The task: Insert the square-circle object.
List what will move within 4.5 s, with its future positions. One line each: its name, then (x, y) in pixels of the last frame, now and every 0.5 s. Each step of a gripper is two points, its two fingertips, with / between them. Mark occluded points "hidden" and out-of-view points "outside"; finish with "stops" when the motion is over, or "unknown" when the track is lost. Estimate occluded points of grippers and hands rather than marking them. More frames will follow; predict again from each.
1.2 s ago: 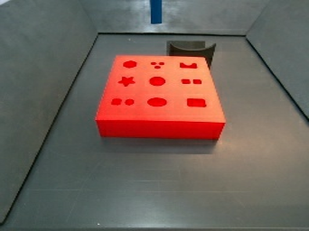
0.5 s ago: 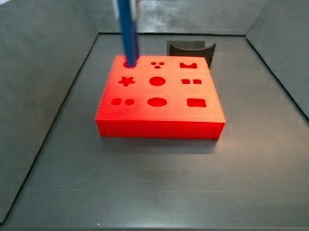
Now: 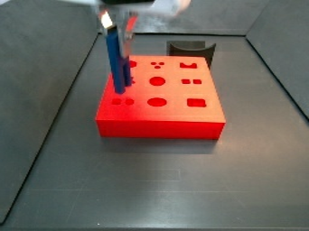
blue square-circle peg: (118, 60) (119, 61) (119, 63) (120, 66) (119, 71) (118, 73) (118, 79) (117, 86) (115, 94) (114, 103)
red board with shaped holes: (160, 96) (160, 96) (160, 96) (160, 96) (160, 96) (160, 96) (160, 96) (158, 97) (156, 99) (154, 101)
white robot gripper: (126, 57)/(112, 54) (125, 58)/(113, 54) (124, 60)/(115, 55) (122, 63)/(119, 57) (118, 68)/(120, 62) (116, 71)/(120, 66) (116, 78)/(120, 72) (115, 85)/(118, 79) (113, 94)/(116, 87) (112, 103)/(116, 97)

